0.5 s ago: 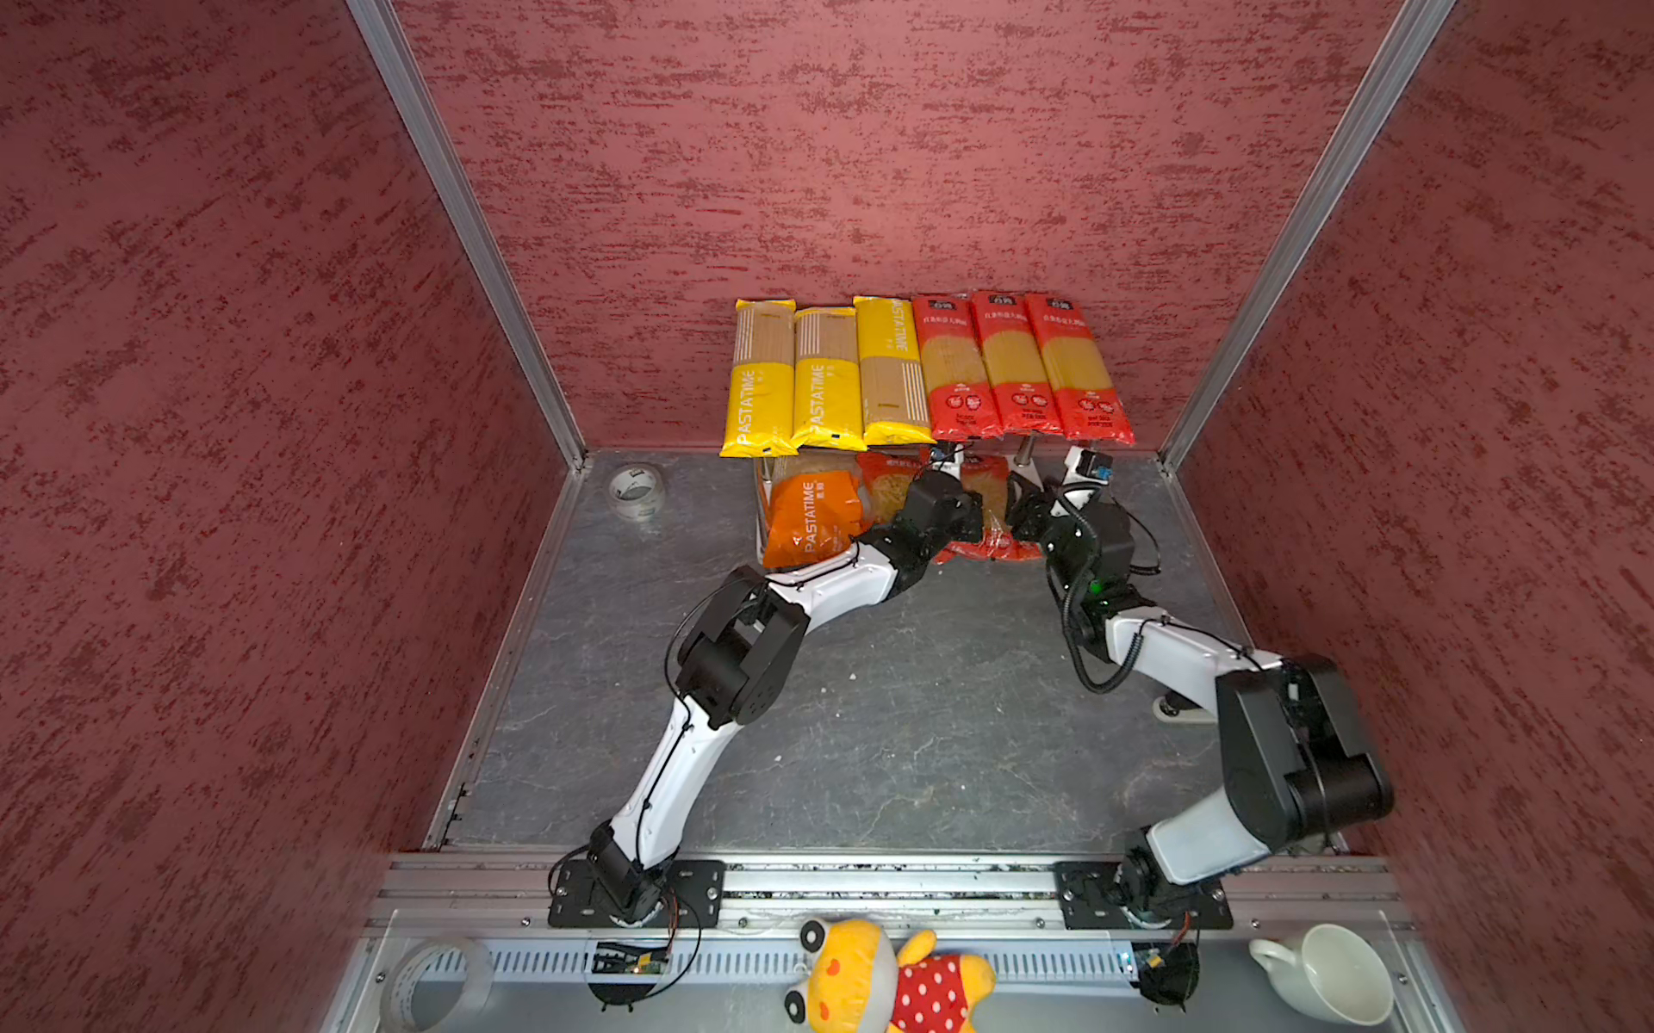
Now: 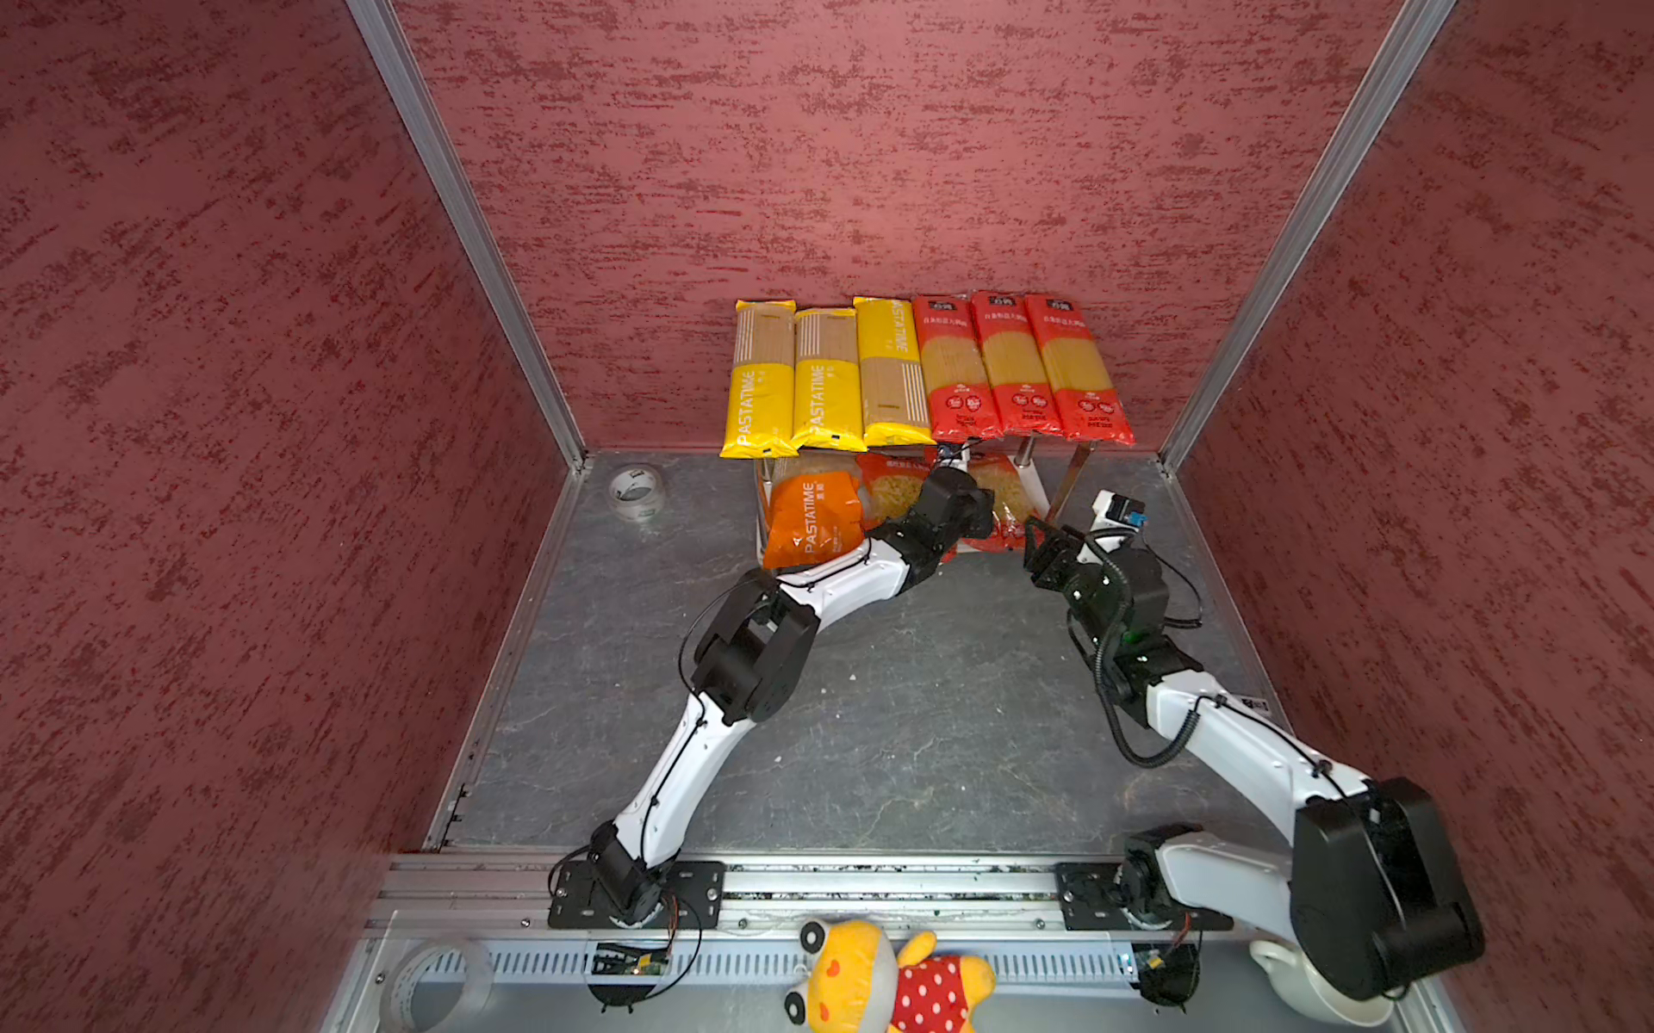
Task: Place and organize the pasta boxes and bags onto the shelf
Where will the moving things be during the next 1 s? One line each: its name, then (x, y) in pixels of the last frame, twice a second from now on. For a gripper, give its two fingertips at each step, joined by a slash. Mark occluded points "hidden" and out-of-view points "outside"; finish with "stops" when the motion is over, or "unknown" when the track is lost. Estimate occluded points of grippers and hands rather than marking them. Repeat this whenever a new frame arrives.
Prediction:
robot's left gripper: (963, 491)/(993, 492) (877, 592)/(927, 615) (655, 578)/(716, 575)
robot's right gripper: (1028, 520)/(1059, 529) (1078, 550)/(1119, 562) (1109, 590)/(1155, 603)

